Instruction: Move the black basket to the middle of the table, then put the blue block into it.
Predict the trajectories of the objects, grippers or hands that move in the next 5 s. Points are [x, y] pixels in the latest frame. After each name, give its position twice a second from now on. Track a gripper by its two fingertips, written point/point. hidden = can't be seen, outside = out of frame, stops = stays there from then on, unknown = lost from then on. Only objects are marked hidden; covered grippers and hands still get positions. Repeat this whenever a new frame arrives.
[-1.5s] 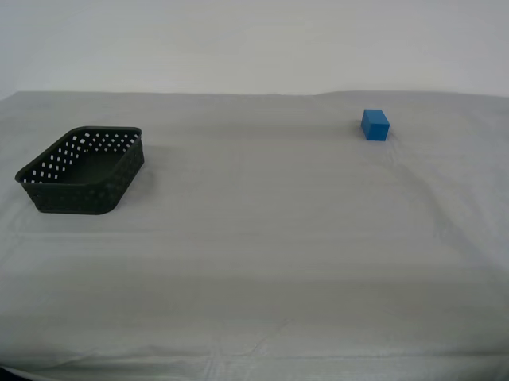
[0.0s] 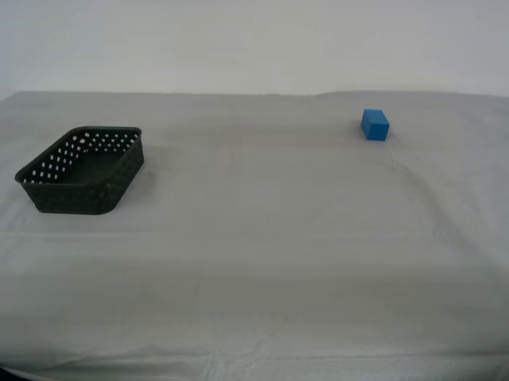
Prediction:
black perforated basket: [83, 170] [83, 170] [83, 170] [83, 170] [92, 170] [118, 165] [166, 110] [222, 113] [259, 130] [254, 158] [254, 158]
left gripper: outside outside outside [45, 162]/[70, 156] [61, 164]/[74, 161] [87, 162]/[92, 160] [132, 109]/[137, 108] [187, 111]/[191, 110] [224, 127]/[228, 126] [213, 108]/[230, 104] [200, 55]/[223, 52]

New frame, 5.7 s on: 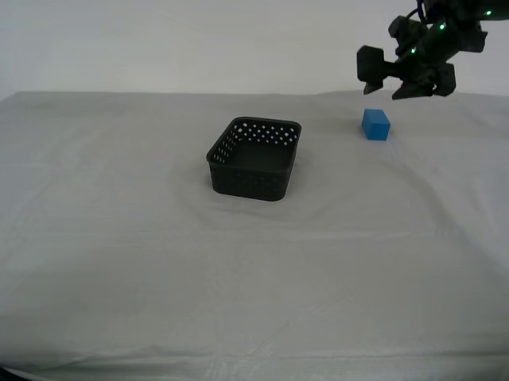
blue block: [375, 125] [375, 125] [376, 125] [376, 125] [328, 83] [247, 85] [264, 153] stops
right gripper: [364, 94]/[392, 99] [363, 114]/[392, 115] [365, 120]/[391, 119] [367, 127]/[390, 125] [319, 86]/[341, 87] [238, 89]/[263, 87] [243, 94]/[274, 93] stops

